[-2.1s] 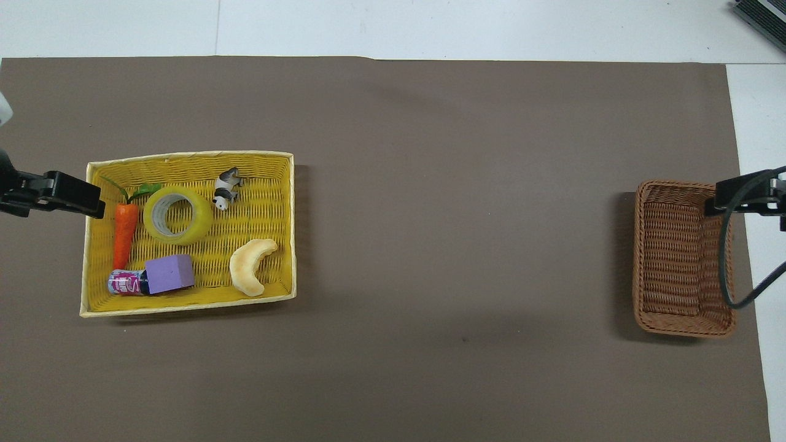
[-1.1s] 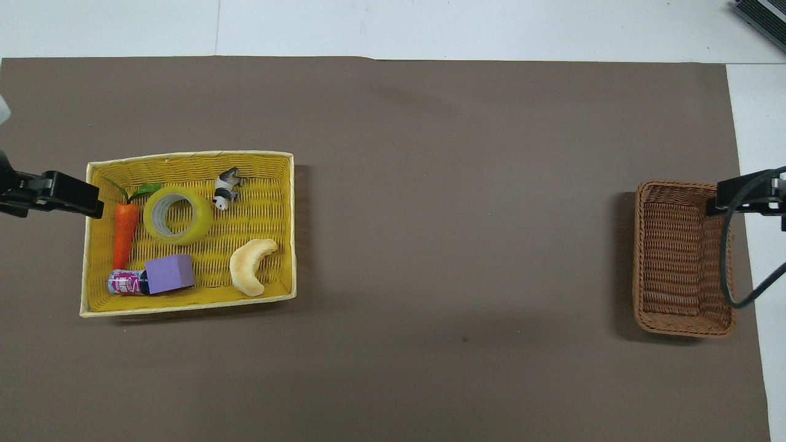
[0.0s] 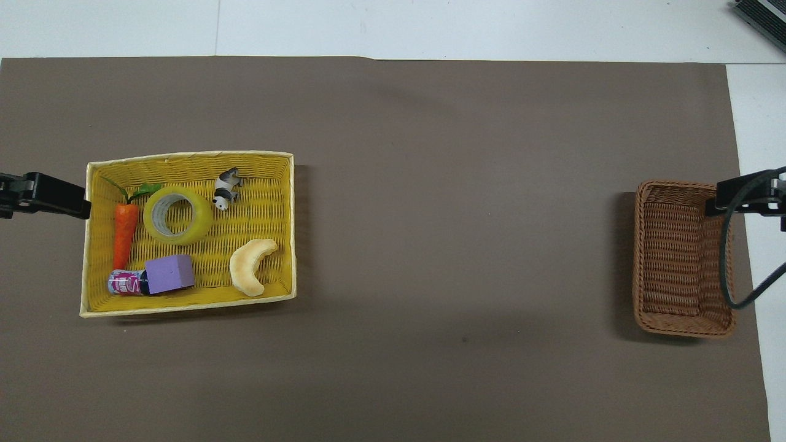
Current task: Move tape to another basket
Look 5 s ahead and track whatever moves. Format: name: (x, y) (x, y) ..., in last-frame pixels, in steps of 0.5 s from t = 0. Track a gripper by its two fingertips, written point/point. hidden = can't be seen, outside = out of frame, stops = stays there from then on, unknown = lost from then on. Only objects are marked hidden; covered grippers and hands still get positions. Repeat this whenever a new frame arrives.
yellow tape roll: (177, 215) (177, 215) (177, 215) (177, 215) (177, 215) (176, 219) (174, 226) (172, 228) (157, 205) (131, 198) (141, 201)
robot's left gripper: (82, 209)/(8, 209) (91, 213)/(21, 213) (100, 212)/(38, 217) (136, 219)/(83, 224) (161, 221)/(114, 225) (158, 221)/(114, 227) (162, 232)/(140, 236) (157, 233)/(147, 235) (141, 210)/(130, 212) (117, 204)/(105, 206) (120, 207)/(106, 208)
robot's right gripper: (782, 222)/(711, 208) (782, 222)/(711, 208) (782, 222)/(711, 208) (782, 222)/(711, 208) (782, 222)/(711, 208) (782, 222)/(711, 208) (782, 222)/(711, 208) (782, 222)/(712, 208) (782, 222)/(711, 208) (754, 225)/(685, 214) (657, 233)/(595, 216)

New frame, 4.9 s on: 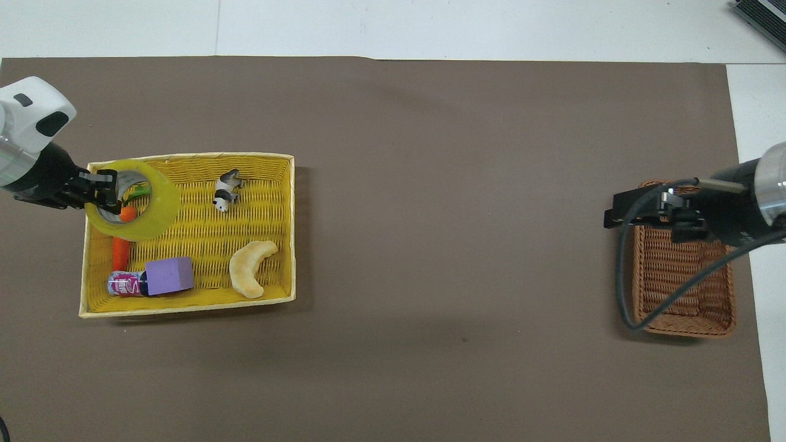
yellow tape roll: (133, 200) (205, 206) (288, 221) (354, 230) (382, 234) (387, 230) (389, 229) (404, 225) (447, 218) (551, 206) (654, 210)
robot's left gripper: (115, 207)/(101, 208) (189, 212)/(175, 214) (271, 230)/(258, 233) (335, 236)/(323, 239) (361, 242)/(349, 245) (368, 237)/(356, 240) (369, 236)/(355, 240) (378, 225)/(326, 237) (318, 204)/(267, 221) (230, 185)/(178, 204) (146, 194)/(88, 199)
robot's right gripper: (671, 234)/(608, 220) (587, 220)/(543, 176) (482, 217)/(440, 175) (425, 233)/(380, 200) (426, 238)/(379, 212) (420, 241)/(385, 225) (407, 239)/(400, 236) (418, 238)/(416, 237) (454, 230)/(453, 229) (551, 217)/(550, 216) (676, 218)/(675, 218)

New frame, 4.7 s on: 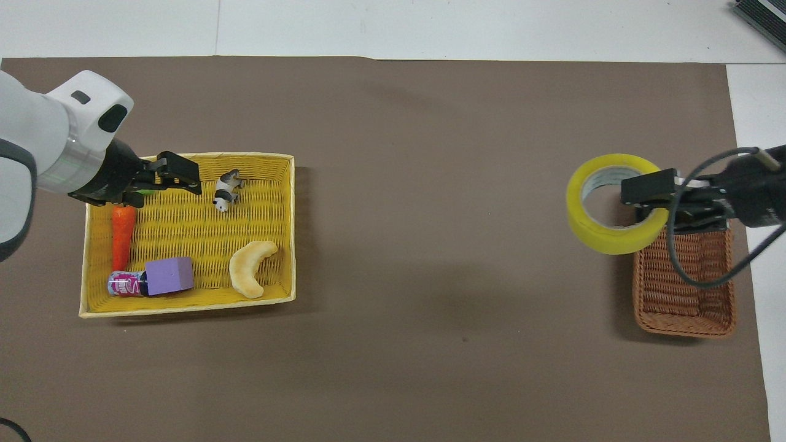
yellow tape roll: (617, 204) (683, 216) (697, 231) (692, 245) (684, 250) (682, 251) (685, 243) (687, 235) stops
robot's left gripper: (195, 187)/(141, 199) (125, 196)/(61, 198) (91, 204)/(19, 202) (90, 207)/(18, 205) (69, 204)/outside stops
robot's right gripper: (622, 216)/(621, 215) (694, 224)/(692, 223) (714, 231)/(713, 231) (703, 242)/(702, 243) (694, 251)/(692, 252) (695, 253)/(690, 254) (722, 219)/(687, 227) (728, 182)/(675, 196) (777, 204)/(708, 201) (766, 245)/(694, 234) (702, 265)/(629, 251)

